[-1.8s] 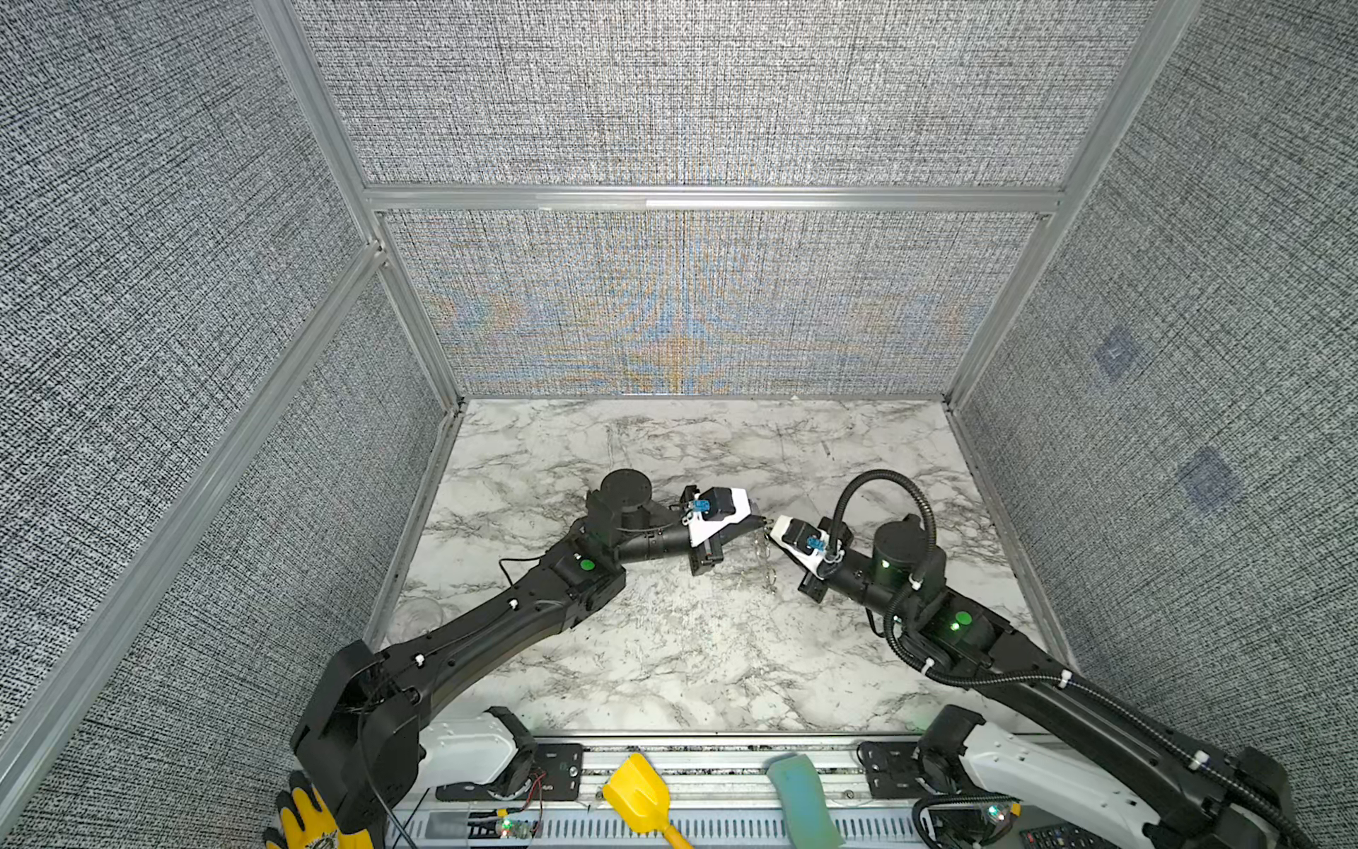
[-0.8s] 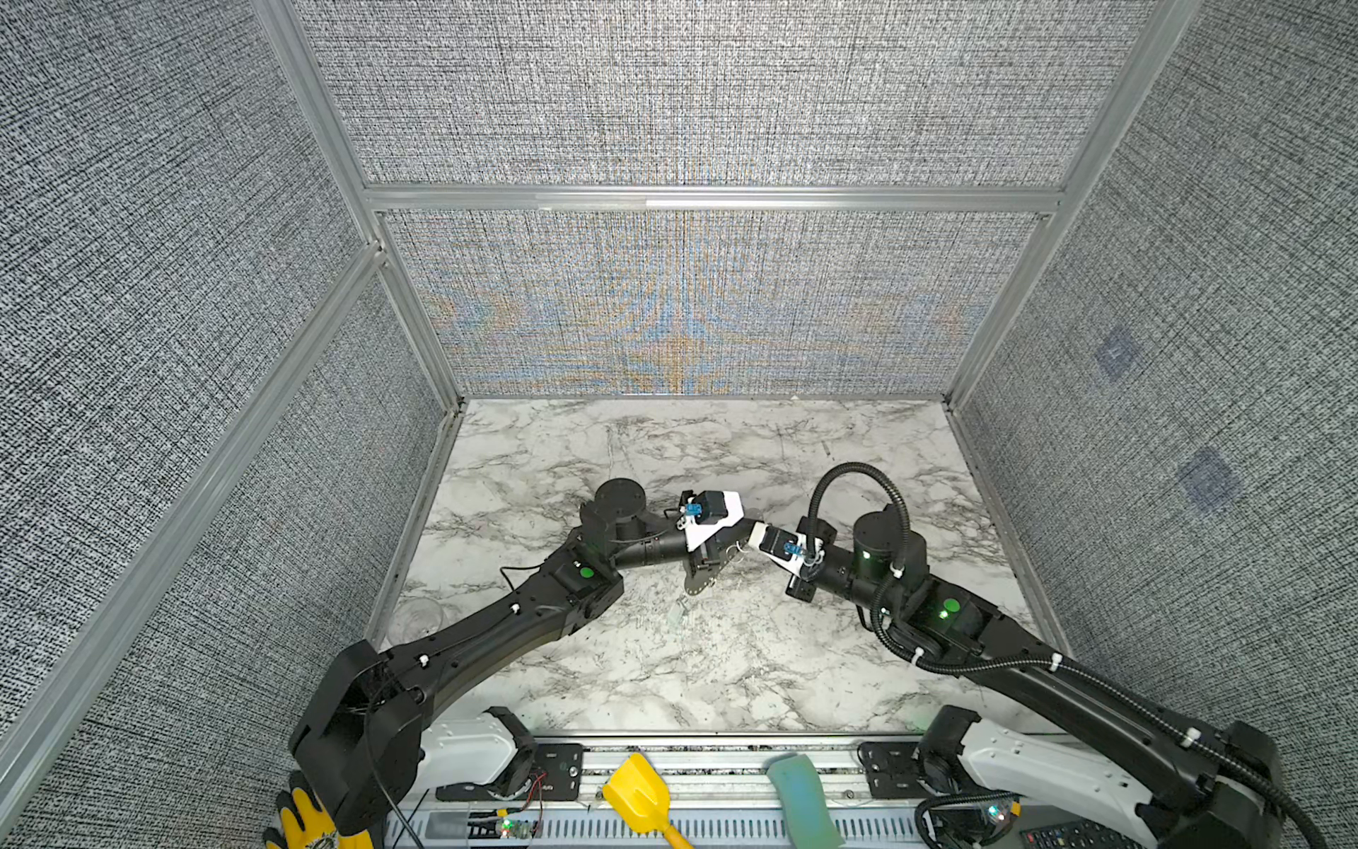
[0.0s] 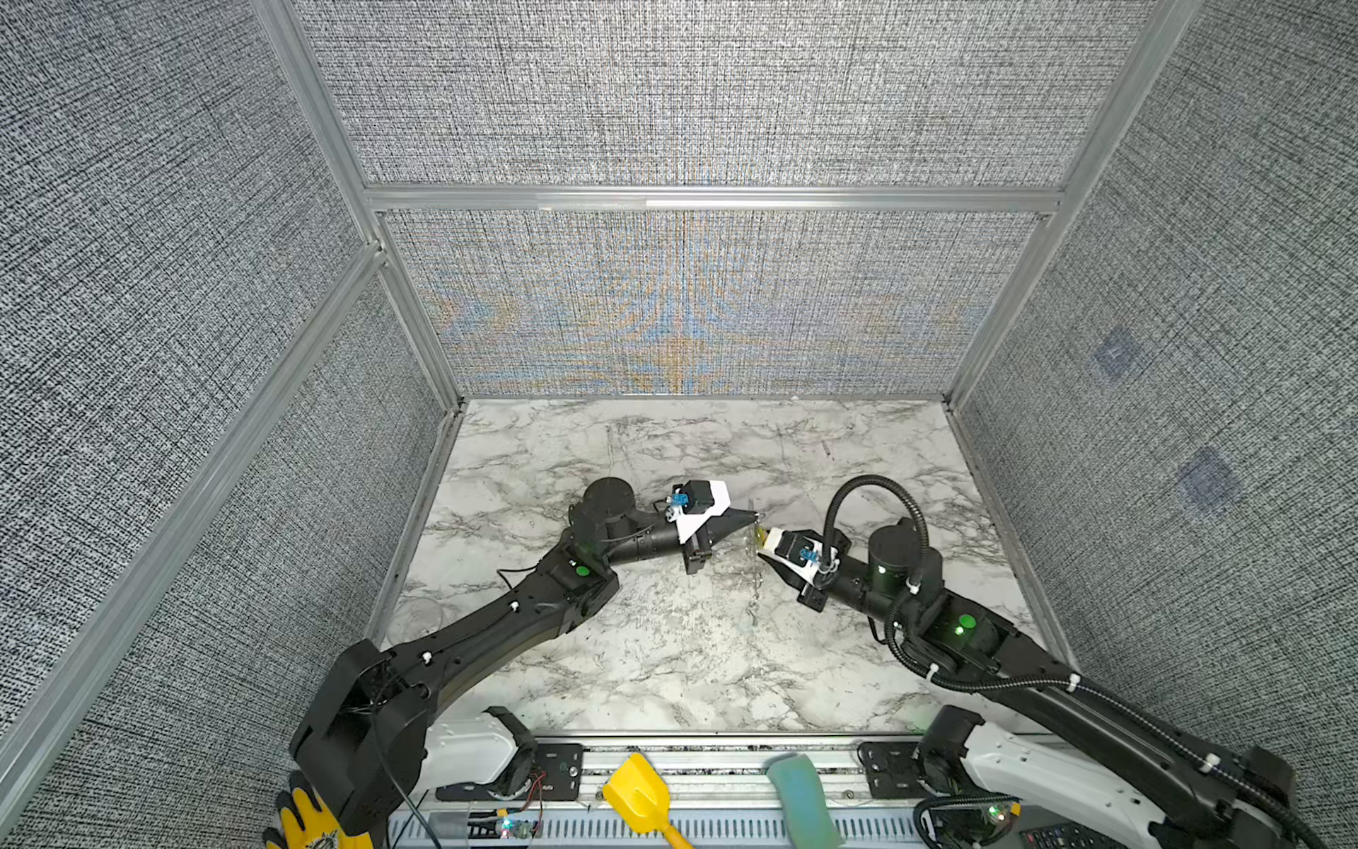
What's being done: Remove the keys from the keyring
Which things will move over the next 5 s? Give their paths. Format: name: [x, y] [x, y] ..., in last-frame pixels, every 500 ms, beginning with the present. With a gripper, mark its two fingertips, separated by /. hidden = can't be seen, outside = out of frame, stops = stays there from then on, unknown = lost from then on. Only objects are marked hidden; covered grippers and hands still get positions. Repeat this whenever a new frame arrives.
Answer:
right gripper: [760, 535]/[757, 552] [794, 512]/[785, 529] [779, 518]/[775, 532] [766, 524]/[766, 533] [766, 524]/[766, 531] [764, 526]/[764, 533] [764, 528]/[764, 535] [764, 529]/[764, 533] [764, 529]/[764, 534] [779, 520]/[771, 540] [777, 528]/[765, 551]

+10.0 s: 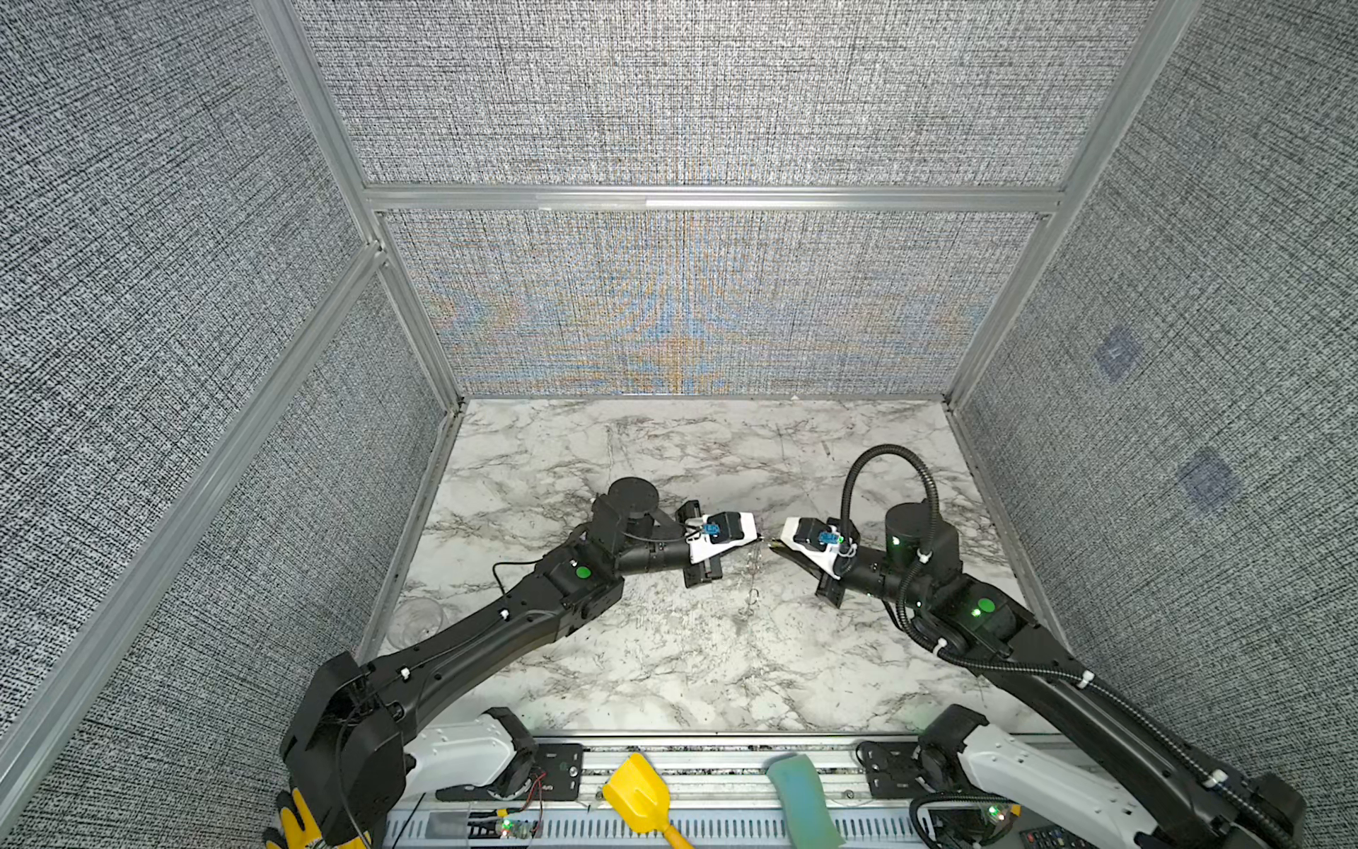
large flat metal keyring: [753, 567] [757, 562] [760, 556] [747, 560] [749, 560] [757, 564] [757, 551] [763, 540] [768, 558] [772, 548] [759, 552]
left gripper: [760, 535]/[760, 539] [764, 526]/[764, 531] [768, 518]/[768, 522] [770, 516]/[770, 520] [770, 514]/[770, 518] [768, 514]/[768, 518] [766, 514]/[766, 518] [766, 506]/[768, 512] [743, 495]/[757, 520] [730, 482]/[743, 509] [741, 490]/[753, 517]
right gripper: [772, 543]/[770, 550] [779, 533]/[777, 539] [774, 529]/[772, 537] [770, 529]/[768, 537] [768, 533]/[766, 541] [776, 531]/[774, 539] [783, 521]/[780, 527] [779, 508]/[779, 514] stops

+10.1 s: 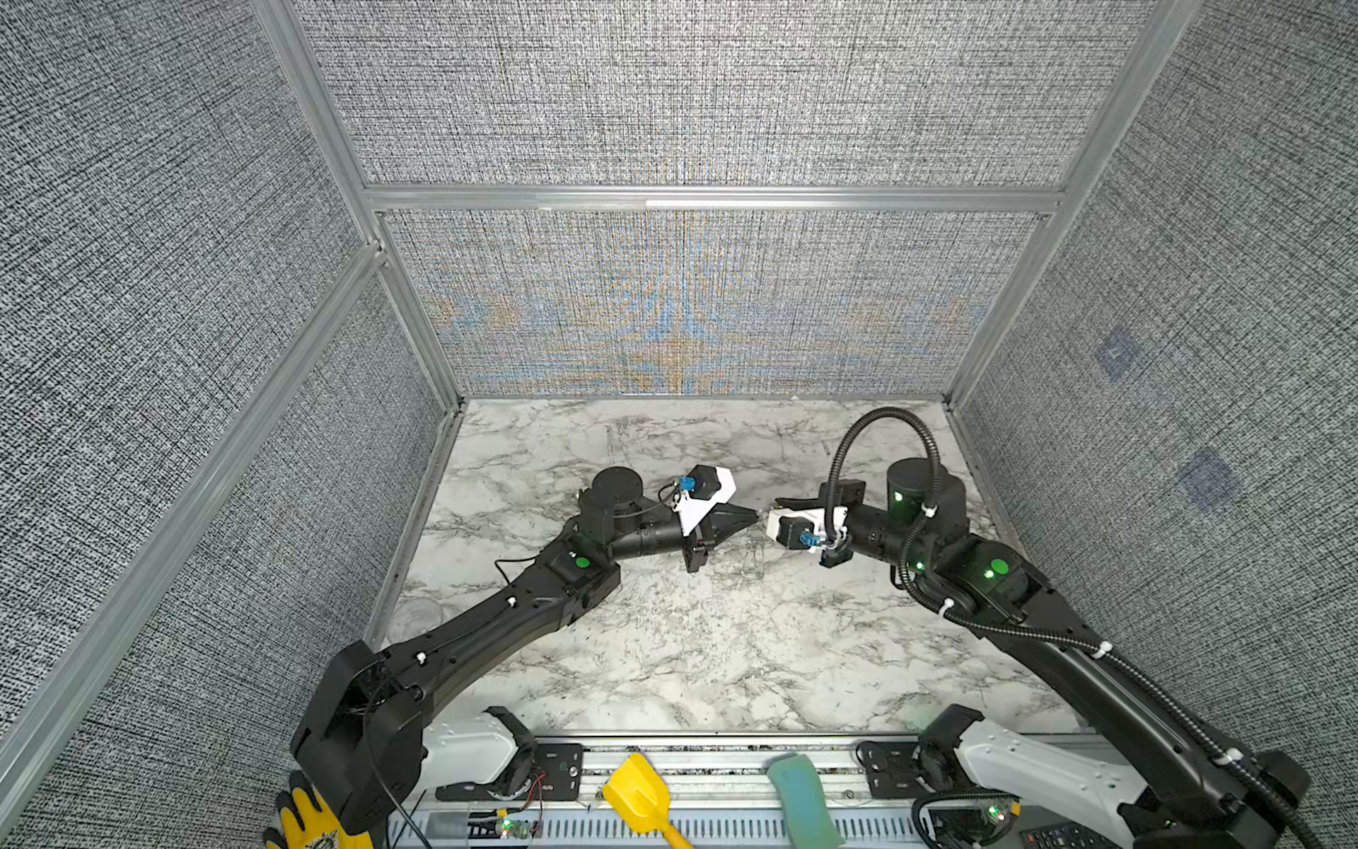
right gripper: [774, 499]/[772, 507] [772, 505]/[771, 513] [769, 511]/[769, 517] [766, 514]/[766, 520] [765, 512]/[765, 517] [764, 509]/[764, 515] [764, 508]/[764, 514] [766, 506]/[766, 513] [774, 505]/[774, 513] [782, 509]/[782, 518] [787, 525]/[789, 534]

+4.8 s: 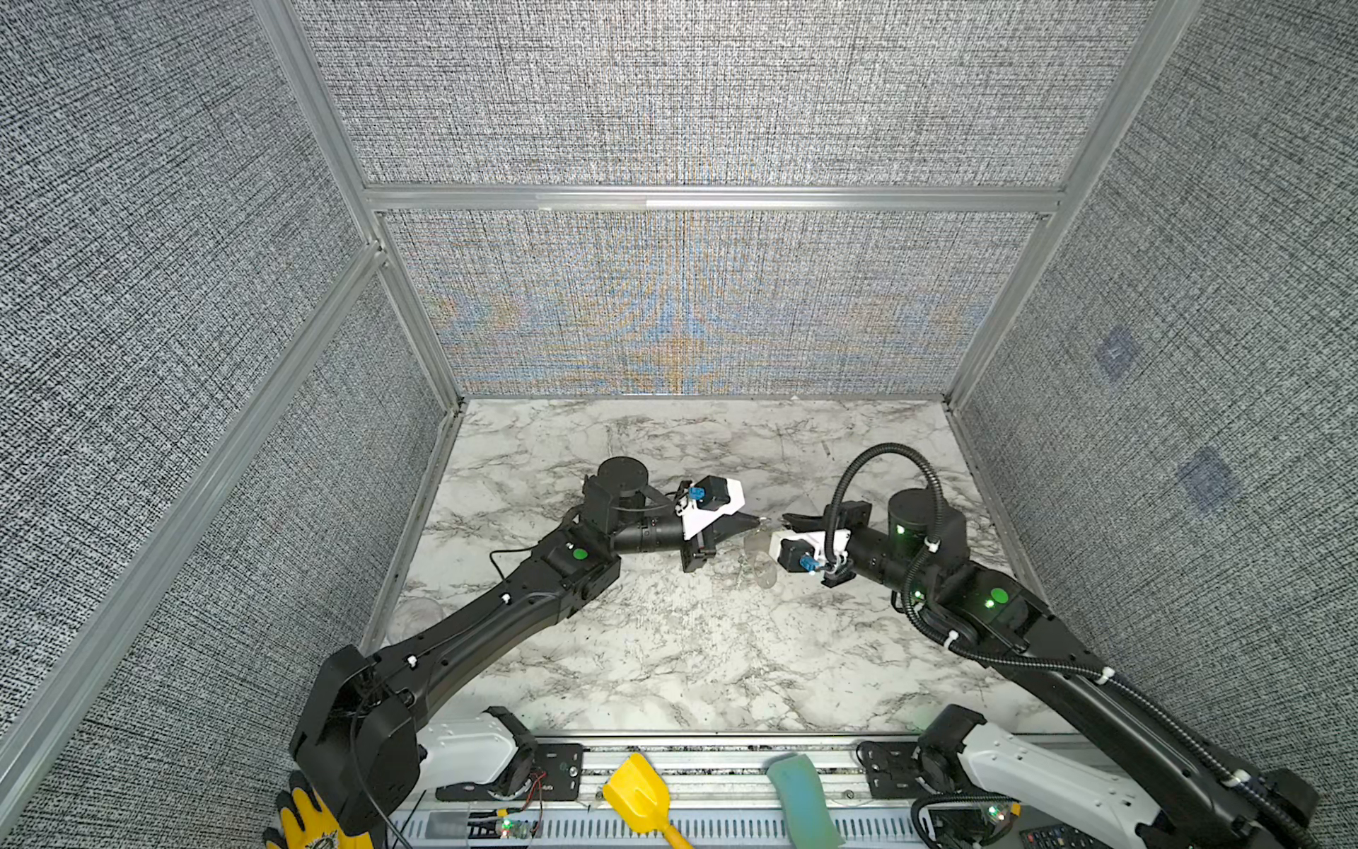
large flat metal keyring: [760, 554] [734, 550] [710, 545] [692, 540] [694, 540] [725, 527] [734, 529] [745, 531] [758, 532] [753, 538] [732, 550]
left gripper: [760, 518]/[760, 522] [735, 516]/[736, 521] [712, 513]/[714, 520] [696, 514]/[698, 520] [701, 516]/[703, 522] [731, 502]/[733, 509] [754, 499]/[756, 505] [752, 502]/[754, 509] [745, 507]/[747, 515] [721, 518]/[724, 526] [693, 534]/[698, 543]
right gripper: [783, 514]/[783, 522] [792, 537]/[796, 547] [799, 556]/[806, 566] [798, 548]/[807, 560] [814, 531]/[824, 546] [820, 535]/[829, 548] [823, 532]/[831, 546] [827, 529]/[836, 546] [831, 527]/[841, 547] [828, 526]/[837, 546] [810, 530]/[819, 550]

